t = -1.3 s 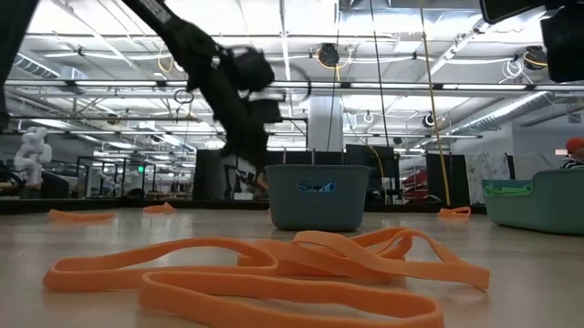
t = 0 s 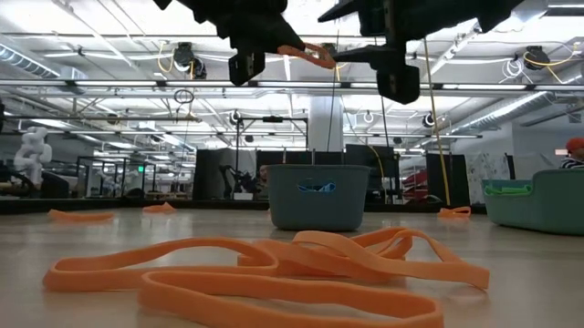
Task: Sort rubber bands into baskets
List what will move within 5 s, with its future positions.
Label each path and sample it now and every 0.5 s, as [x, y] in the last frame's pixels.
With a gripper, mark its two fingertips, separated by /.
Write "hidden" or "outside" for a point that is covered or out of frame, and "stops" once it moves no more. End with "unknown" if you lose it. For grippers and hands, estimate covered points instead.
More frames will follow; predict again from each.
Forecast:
orange rubber band: [159, 208] [159, 208] [159, 208] [159, 208] [159, 208] [159, 208] [160, 208] [161, 209] [166, 194] [173, 169] [206, 116]
robot's left gripper: [302, 50]/[302, 50] [302, 51]/[302, 50] [291, 56]/[292, 23] [222, 102]/[219, 84] [174, 169]/[176, 171] [165, 179]/[170, 182] [161, 199]/[165, 203] [160, 210]/[162, 214] [163, 208]/[163, 208] [186, 170]/[186, 170] [216, 115]/[216, 115]
robot's right gripper: [320, 28]/[327, 61] [313, 38]/[316, 55] [319, 30]/[319, 31] outside outside outside outside outside outside outside [528, 14]/[527, 58]

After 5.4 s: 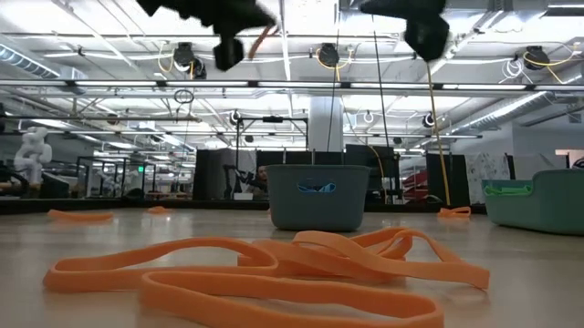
orange rubber band: [262, 40] [301, 9] [316, 6] hidden hidden hidden hidden hidden hidden hidden hidden
robot's left gripper: [274, 23]/[274, 23] outside outside outside outside [190, 78]/[190, 54] [132, 118]/[128, 106] [73, 134]/[64, 121] [2, 115]/outside outside outside
robot's right gripper: outside/[363, 12] outside/[332, 15] outside/[311, 12] outside outside outside outside outside outside outside outside

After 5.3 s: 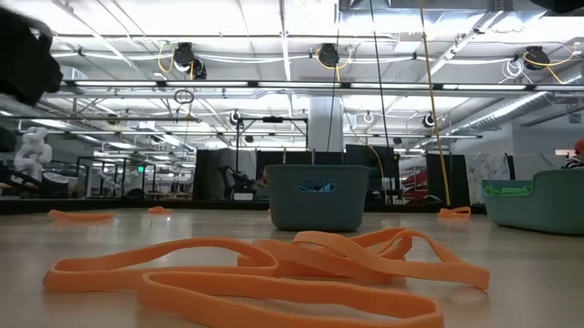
orange rubber band: hidden hidden [50, 100] [253, 13] [302, 8] hidden [318, 2] [318, 2] [393, 20] hidden hidden
robot's left gripper: outside outside [56, 107]/[56, 106] outside outside outside outside outside outside [243, 71]/[238, 37] [274, 80]/[265, 38]
robot's right gripper: outside outside outside/[581, 55] outside/[337, 29] outside outside/[308, 23] outside/[306, 16] outside [338, 11]/[338, 12] outside outside

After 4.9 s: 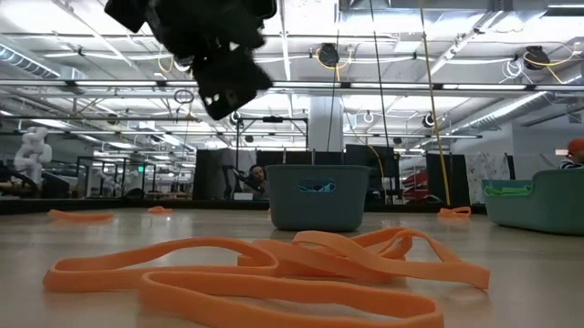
orange rubber band: [334, 251] [334, 251] [334, 251] [334, 251] [334, 250] [308, 211] [283, 131] [304, 51] [344, 6] [374, 2] [385, 1]
orange rubber band: [391, 259] [391, 259] [391, 259] [391, 258] [391, 258] [354, 230] [354, 223] [373, 236] [376, 240] stops
orange rubber band: [317, 260] [317, 260] [317, 260] [317, 259] [317, 259] [299, 246] [285, 241] stops
robot's left gripper: [268, 88]/[259, 47] [292, 90]/[281, 62] [285, 165]/[250, 155] [307, 242]/[261, 249] [282, 254]/[259, 258] [280, 183]/[279, 183] [266, 72]/[265, 72] [284, 17]/[284, 17] outside outside outside
robot's right gripper: outside outside outside outside outside outside outside outside/[383, 30] outside outside outside

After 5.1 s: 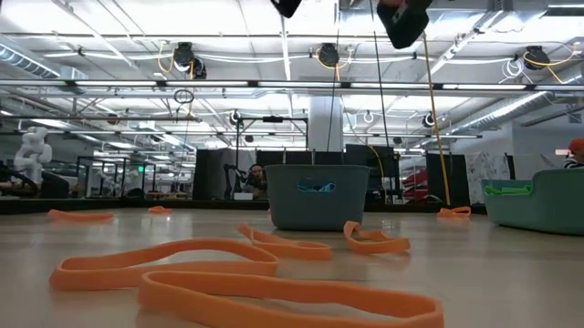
orange rubber band: [391, 2] [532, 2] hidden hidden hidden hidden hidden hidden hidden hidden hidden
orange rubber band: [454, 212] [454, 212] [454, 212] [454, 212] [454, 212] [454, 212] [454, 212] [454, 212] [457, 211] [461, 209] [450, 183]
robot's left gripper: outside [299, 27]/outside [221, 99]/[208, 87] [205, 52]/[202, 42] [179, 15]/[179, 0] [160, 53]/[160, 40] [157, 77]/[161, 50] [190, 71]/[196, 31] [190, 77]/[200, 35] [190, 78]/[200, 36] [184, 83]/[191, 41]
robot's right gripper: outside outside outside outside outside outside [522, 80]/[519, 94] [443, 175]/[446, 176] [456, 215]/[460, 211] [469, 213]/[469, 213] [455, 184]/[455, 184]

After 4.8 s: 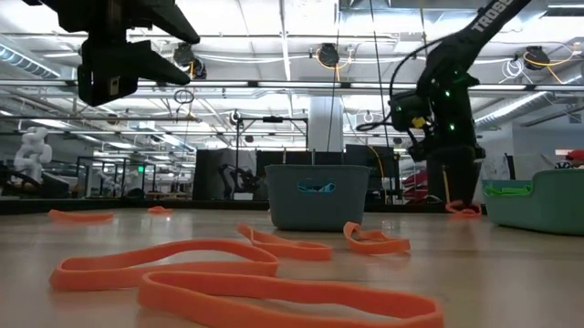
orange rubber band: [376, 240] [376, 240] [376, 240] [376, 240] [376, 240] [376, 240] [376, 240] [376, 240] [375, 240] [376, 236] [394, 187]
orange rubber band: [463, 208] [439, 148] [456, 112] [557, 72] hidden hidden hidden hidden hidden hidden hidden
orange rubber band: [464, 214] [438, 212] stops
robot's left gripper: [188, 81]/[197, 41] [176, 81]/[180, 39] [138, 83]/[133, 37] [166, 83]/[158, 46] [193, 38]/outside [173, 25]/outside [164, 32]/outside [176, 36]/outside [178, 42]/outside [176, 44]/outside [187, 49]/[182, 7]
robot's right gripper: [471, 205]/[471, 205] [435, 145]/[435, 145] [480, 103]/[480, 103] outside outside outside [450, 0]/[425, 33] [339, 138]/[322, 145] [347, 233]/[326, 229] [387, 248]/[379, 248] [436, 154]/[435, 154]

